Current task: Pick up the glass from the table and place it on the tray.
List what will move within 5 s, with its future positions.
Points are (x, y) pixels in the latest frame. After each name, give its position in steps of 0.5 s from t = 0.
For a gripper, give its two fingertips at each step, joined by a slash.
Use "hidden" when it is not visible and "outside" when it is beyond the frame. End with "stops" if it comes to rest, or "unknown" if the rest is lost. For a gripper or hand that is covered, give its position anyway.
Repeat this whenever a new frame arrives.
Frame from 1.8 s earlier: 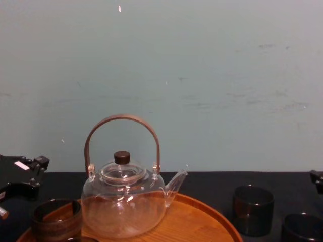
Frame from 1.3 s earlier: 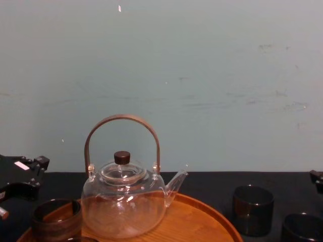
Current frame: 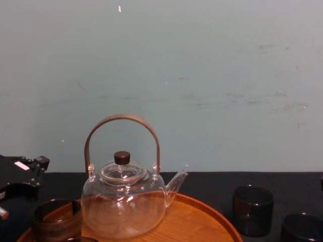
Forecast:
dark smoked glass cup: (304, 236) (304, 236) (304, 236) (304, 236) (304, 236) (304, 236) (304, 236) (304, 236) (305, 236) (297, 235) (257, 234)
right gripper: (322, 183)/(322, 169) (320, 207)/(322, 188) outside (295, 241)/(320, 237) outside (289, 241)/(319, 228) (289, 241)/(319, 228) (289, 241)/(318, 228) (290, 241)/(317, 228) (283, 241)/(308, 228) (244, 241)/(267, 225)

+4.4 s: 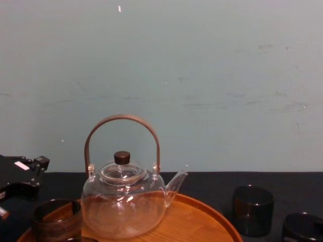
dark smoked glass cup: (305, 235) (265, 235) (226, 234) (192, 234) (184, 237) (175, 241) (173, 241) stops
right gripper: (291, 241)/(316, 228) (252, 241)/(275, 225) (213, 241)/(234, 222) (180, 241)/(200, 222) (172, 241)/(192, 231) (163, 241)/(184, 240) (171, 240)/(196, 230) (182, 237)/(213, 214) (224, 232)/(256, 204) (299, 220)/(322, 197) (292, 203)/(322, 188)

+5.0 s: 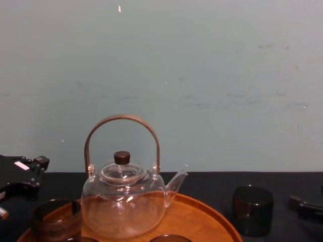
right gripper: (292, 203)/(322, 188) (272, 204)/(302, 189) (253, 205)/(282, 190) (237, 206)/(265, 191) stops

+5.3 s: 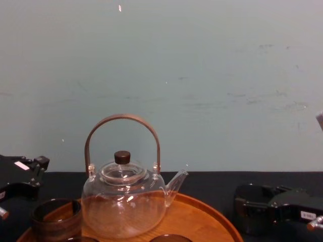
dark smoked glass cup: (253, 209) (253, 209) (253, 209) (253, 209) (253, 209) (255, 198) (242, 198) (226, 202) (216, 206) (208, 207) (202, 211)
right gripper: (237, 206)/(263, 192) (237, 206)/(263, 192) (237, 206)/(263, 192) (237, 206)/(263, 192) (237, 206)/(263, 192) (240, 194)/(265, 179) (226, 193)/(251, 177) (210, 197)/(234, 179) (198, 203)/(222, 184) (191, 204)/(215, 185) (186, 208)/(209, 190)

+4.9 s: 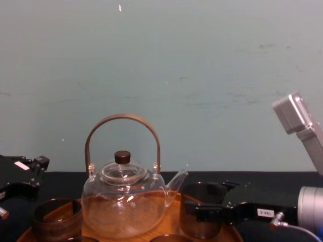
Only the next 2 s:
dark smoked glass cup: (202, 210) (201, 215) (200, 219) stops
right gripper: (186, 207)/(209, 189) (185, 213)/(208, 194) (184, 219)/(208, 199) (190, 198)/(215, 177) (211, 195)/(237, 173)

